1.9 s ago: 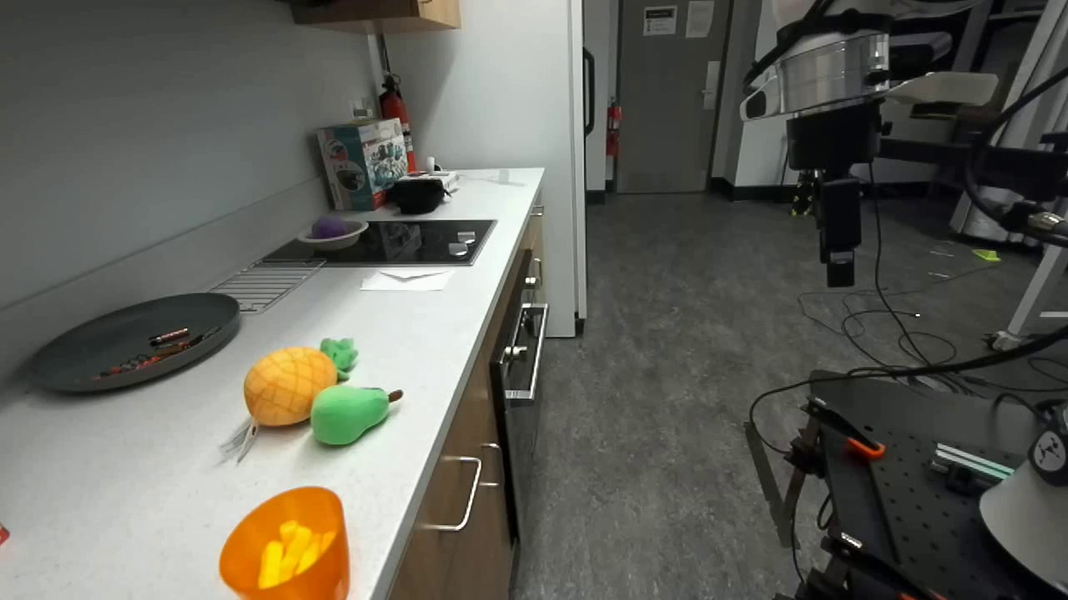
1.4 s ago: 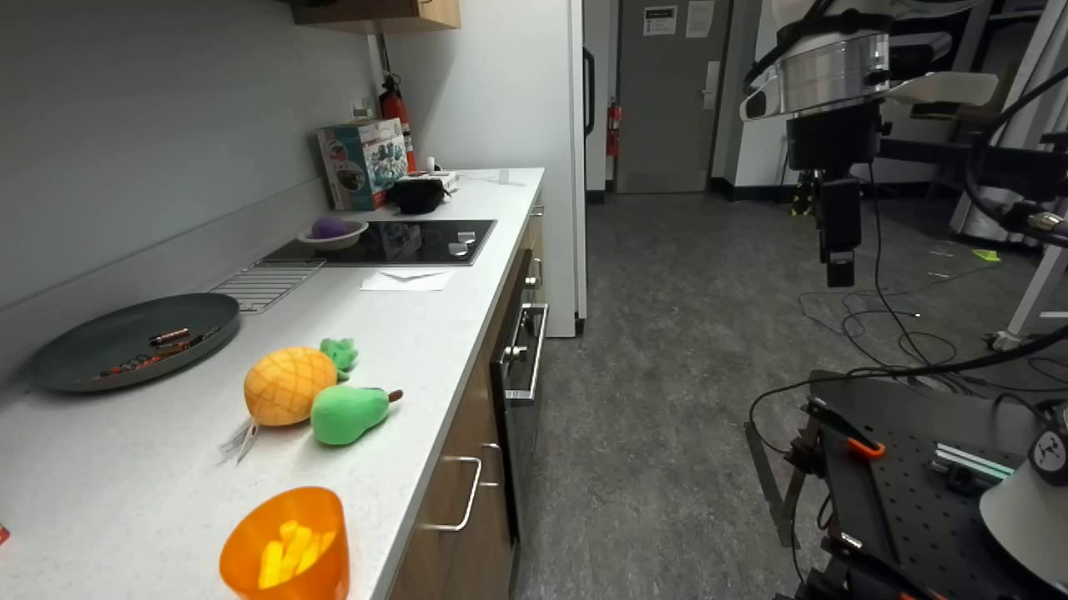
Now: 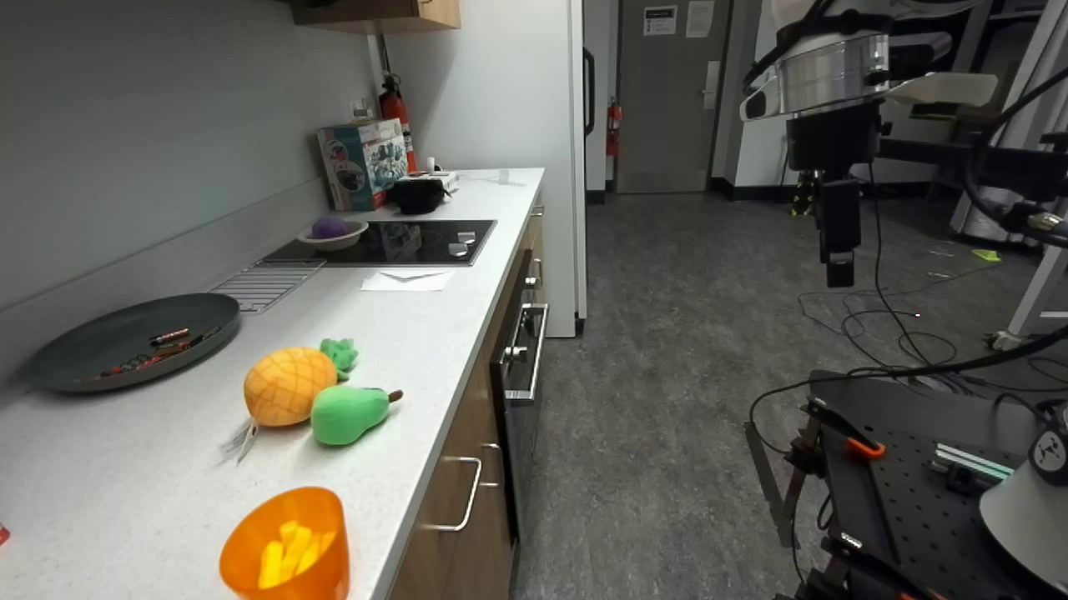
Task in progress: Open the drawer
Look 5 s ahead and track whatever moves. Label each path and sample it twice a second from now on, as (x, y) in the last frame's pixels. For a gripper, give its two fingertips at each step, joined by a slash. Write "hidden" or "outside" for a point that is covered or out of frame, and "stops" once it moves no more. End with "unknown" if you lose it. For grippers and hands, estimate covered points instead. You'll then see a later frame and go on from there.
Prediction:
gripper: (830, 260)/(838, 283) (734, 246)/(714, 276) (677, 254)/(643, 285) (659, 283)/(624, 315) (605, 332)/(568, 360) (567, 387)/(523, 413) (566, 394)/(521, 421) (565, 405)/(520, 429) (542, 441)/(491, 460) (523, 447)/(471, 458) (520, 463)/(469, 472)

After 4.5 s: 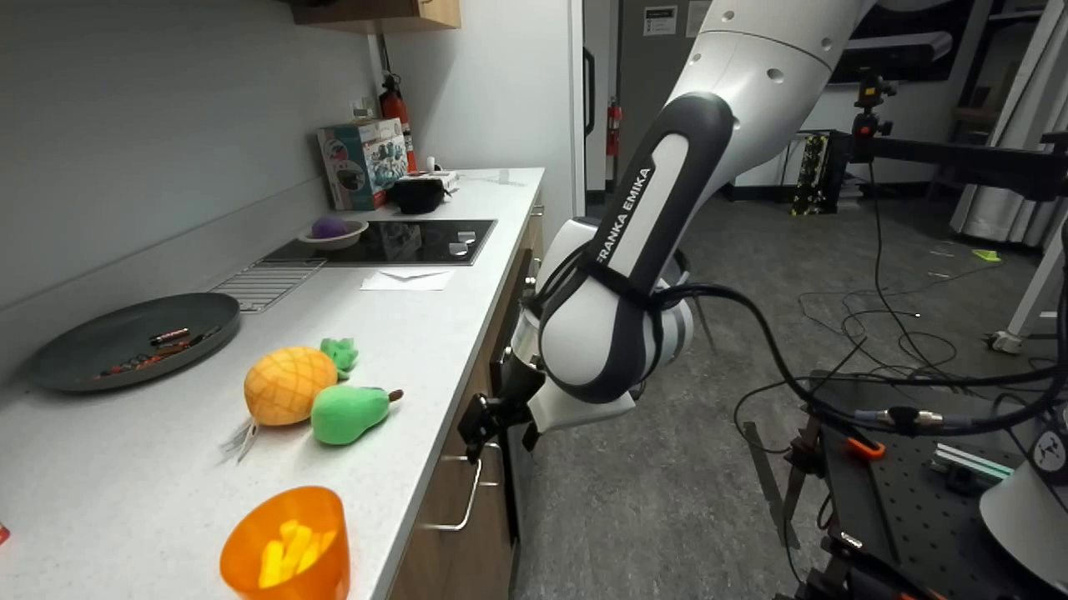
wooden drawer with metal handle: (437, 487) (437, 487) (437, 487) (453, 485) (489, 485) (505, 485) stops
gripper: (523, 446)/(472, 458) (520, 462)/(469, 471) (519, 469)/(468, 477) (546, 487)/(494, 492) (614, 506)/(562, 505) (666, 510)/(608, 515) (712, 545)/(645, 564) (744, 559)/(684, 595) (745, 559)/(685, 595) (774, 556)/outside (808, 473)/(774, 552)

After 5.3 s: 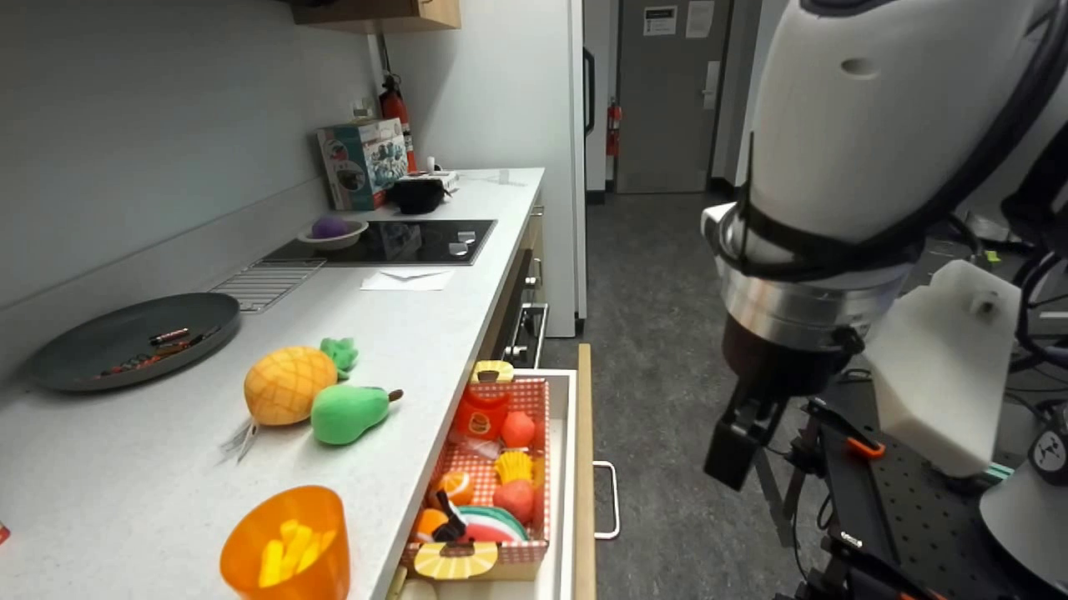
gripper: (764, 402)/(726, 475) (714, 362)/(669, 422) (707, 362)/(672, 425) (640, 331)/(628, 387) (600, 337)/(588, 387) (602, 348)/(596, 400) (575, 356)/(576, 405) (539, 369)/(533, 413) (535, 393)/(523, 435) (556, 405)/(546, 448) (593, 410)/(587, 454)

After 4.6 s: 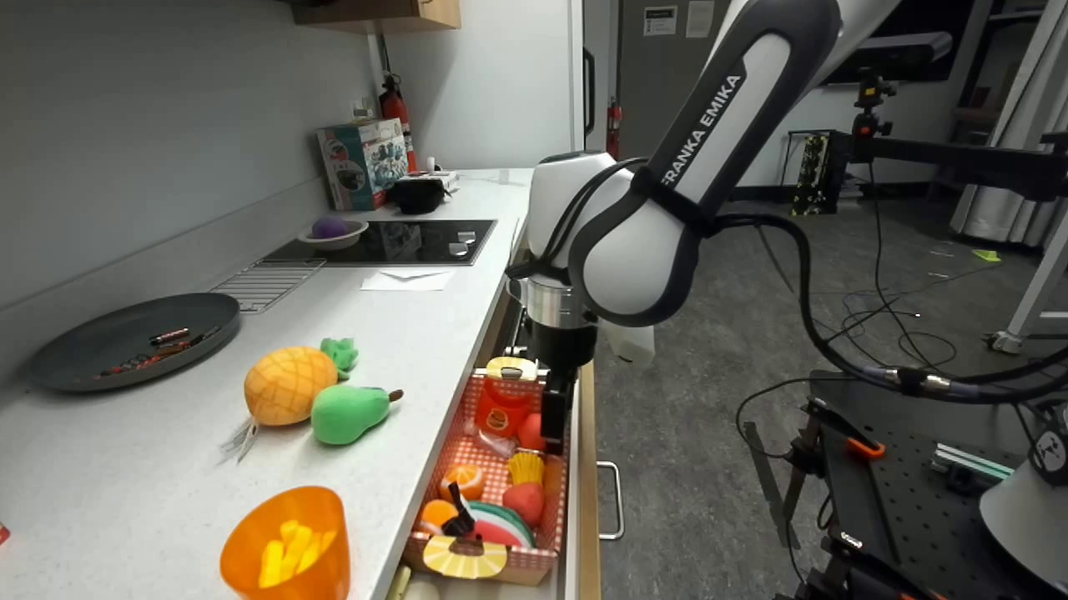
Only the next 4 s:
wooden drawer with metal handle: (514, 485) (534, 485) (570, 487) (604, 488) stops
gripper: (563, 407)/(554, 450) (601, 411)/(596, 456) (664, 419)/(663, 465) (720, 398)/(723, 442) (709, 351)/(723, 403) (677, 367)/(710, 441) (658, 331)/(691, 407) stops

